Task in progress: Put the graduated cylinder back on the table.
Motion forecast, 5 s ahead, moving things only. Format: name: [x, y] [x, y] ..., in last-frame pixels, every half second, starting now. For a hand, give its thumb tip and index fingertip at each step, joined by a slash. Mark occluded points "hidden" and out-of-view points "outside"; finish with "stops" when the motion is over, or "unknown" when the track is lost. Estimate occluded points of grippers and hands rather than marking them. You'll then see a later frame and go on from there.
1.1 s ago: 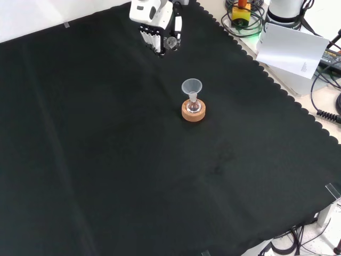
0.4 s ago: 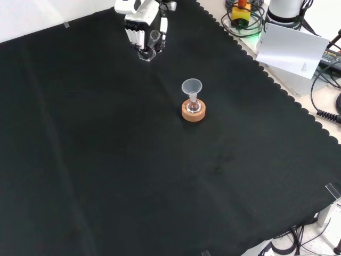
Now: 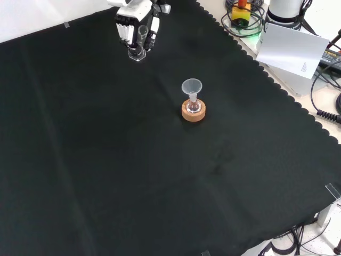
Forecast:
clear graduated cylinder: [140, 44] [133, 43] [128, 48] [122, 55] [117, 63] [116, 71] [116, 77] [116, 78] stops
five-fingered robot hand: [148, 49]/[132, 47] [140, 48]/[126, 50] [134, 52]/[120, 55] [128, 59]/[115, 61] [122, 66]/[110, 68] [120, 73]/[108, 76] [120, 78]/[109, 82] [120, 79]/[109, 84] [121, 82]/[110, 86] [123, 83]/[110, 88] [124, 85]/[110, 90]

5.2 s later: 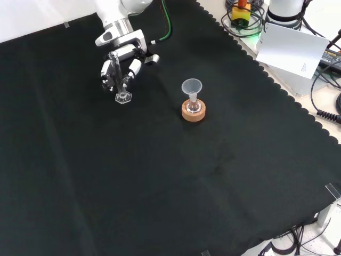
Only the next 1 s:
five-fingered robot hand: [124, 85]/[110, 90] [124, 81]/[104, 83] [125, 76]/[98, 76]

